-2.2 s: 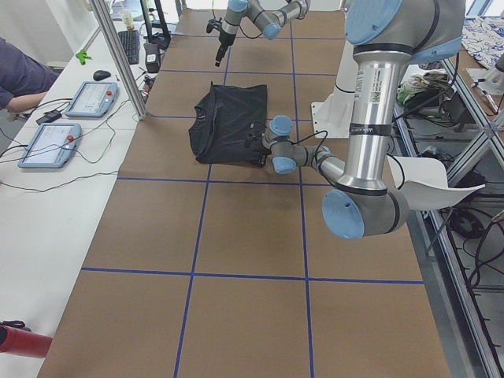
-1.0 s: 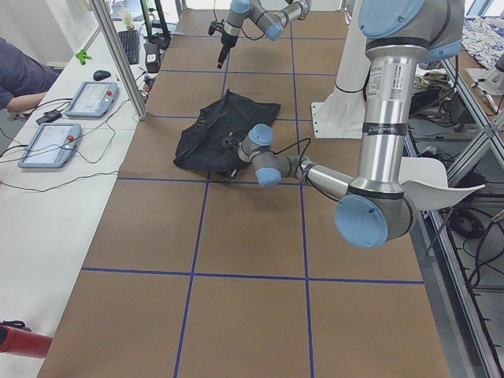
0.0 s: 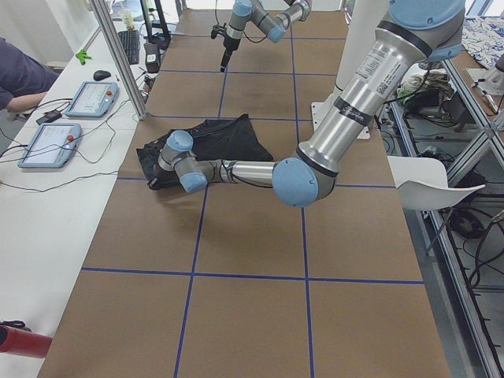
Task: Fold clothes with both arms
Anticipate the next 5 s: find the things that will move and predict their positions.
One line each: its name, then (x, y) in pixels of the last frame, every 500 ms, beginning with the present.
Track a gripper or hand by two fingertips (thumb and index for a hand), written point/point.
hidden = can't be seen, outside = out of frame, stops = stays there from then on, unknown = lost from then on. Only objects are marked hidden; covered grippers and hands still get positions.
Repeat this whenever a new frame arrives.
black garment: (204, 151) (204, 152) (204, 152) (204, 153) (204, 153) (204, 153) (204, 153) (204, 153) (204, 153) (213, 150) (225, 146)
robot's left gripper: (154, 186)/(155, 186) (138, 190)/(151, 180) (138, 190)/(153, 177) (141, 193)/(156, 179) stops
robot's right gripper: (222, 72)/(226, 63) (225, 78)/(229, 69) (222, 99)/(227, 90) (225, 117)/(232, 110) (231, 122)/(237, 115) (233, 124)/(237, 118) (232, 124)/(236, 119) (233, 123)/(235, 120) (234, 122)/(235, 122) (237, 121)/(237, 120) (262, 115)/(262, 115)

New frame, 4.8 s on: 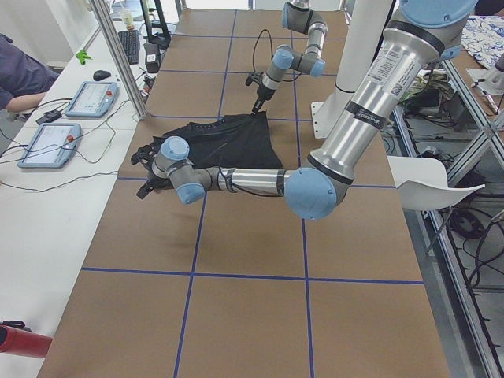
black garment: (221, 147) (232, 144) stops
robot's right gripper: (252, 117)/(252, 117) (273, 113)/(273, 113) (273, 113)/(273, 111) (260, 106)/(261, 96) (235, 108)/(237, 96) (226, 116)/(228, 102) (225, 123)/(227, 111) (226, 129)/(227, 118) (227, 128)/(228, 123) stops

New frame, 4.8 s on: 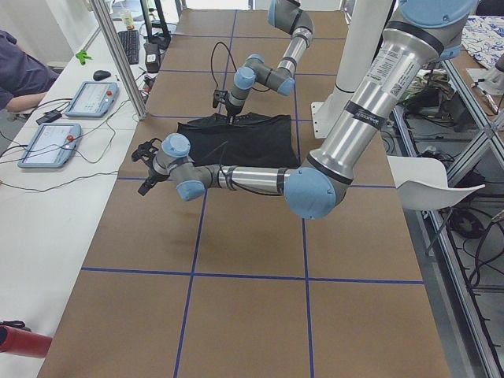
robot's right gripper: (227, 128)/(227, 124) (228, 128)/(228, 124) (228, 125)/(228, 125) (228, 122)/(228, 122) (232, 118)/(232, 116) (227, 116)/(229, 104) (244, 122)/(246, 108) (255, 127)/(256, 112) (254, 124)/(254, 108) (254, 117)/(253, 101) (256, 109)/(255, 93)

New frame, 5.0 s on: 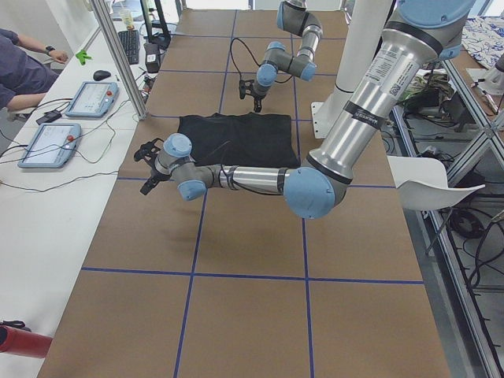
person's hand with wristwatch: (61, 63)/(67, 62) (63, 64)/(68, 63) (64, 66)/(69, 63) (65, 67)/(70, 64) (57, 65)/(62, 63) (49, 64)/(54, 63) (45, 63)/(50, 62) (47, 63)/(52, 62) (49, 63)/(54, 62) stops
robot's left gripper: (146, 192)/(160, 177) (153, 179)/(164, 163) (197, 158)/(200, 139) (239, 156)/(238, 137) (270, 162)/(267, 144) (280, 164)/(276, 146) (286, 162)/(281, 144) (295, 165)/(290, 147) (295, 166)/(291, 149) (294, 166)/(290, 152) (292, 160)/(291, 157)
robot's right gripper: (256, 110)/(255, 93) (256, 98)/(257, 83) (260, 95)/(265, 84) (263, 97)/(268, 89) (263, 96)/(267, 90) stops

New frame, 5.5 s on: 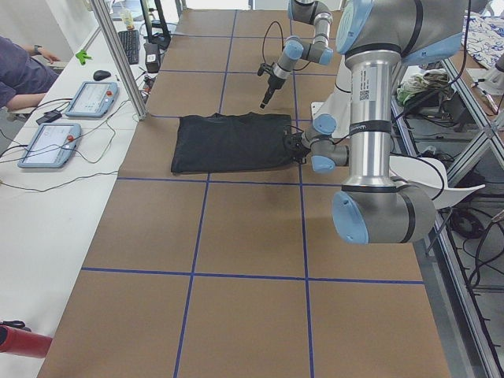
black garment: (234, 143) (234, 143) (234, 143) (234, 143) (234, 142) (239, 135) (244, 128) (245, 123) (237, 125) (227, 127) (225, 129)
robot's left gripper: (292, 157)/(292, 157) (292, 157)/(292, 156) (292, 157)/(292, 156) (292, 156)/(292, 156) (292, 155)/(292, 154) (293, 140)/(293, 139) (298, 124)/(298, 123) (289, 113)/(289, 112) (262, 108)/(261, 107) (230, 112)/(229, 112) (208, 119)/(208, 118)
robot's right gripper: (262, 107)/(265, 100) (259, 118)/(263, 111) (261, 120)/(264, 114) (262, 120)/(264, 116) (263, 118)/(263, 117) (266, 105)/(266, 105) (274, 91)/(274, 90) (268, 87)/(268, 87) (257, 87)/(257, 87) (241, 89)/(241, 89) (229, 92)/(229, 91)

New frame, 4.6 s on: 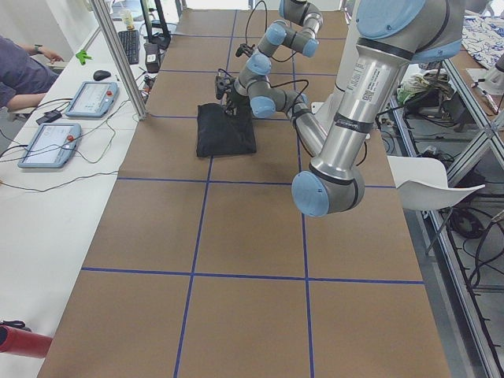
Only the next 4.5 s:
robot's left gripper: (226, 113)/(226, 112) (207, 121)/(207, 120) (201, 135)/(201, 134) (197, 143)/(197, 143) (195, 145)/(195, 145) (187, 141)/(190, 128) (184, 144)/(190, 128) (188, 145)/(195, 129) stops
robot's right gripper: (239, 89)/(240, 89) (228, 92)/(228, 92) (219, 98)/(220, 97) (216, 102)/(216, 101) (214, 103)/(216, 101) (207, 100)/(214, 92) (222, 113)/(229, 103) (223, 115)/(225, 112) (206, 108)/(206, 108) (186, 94)/(186, 94)

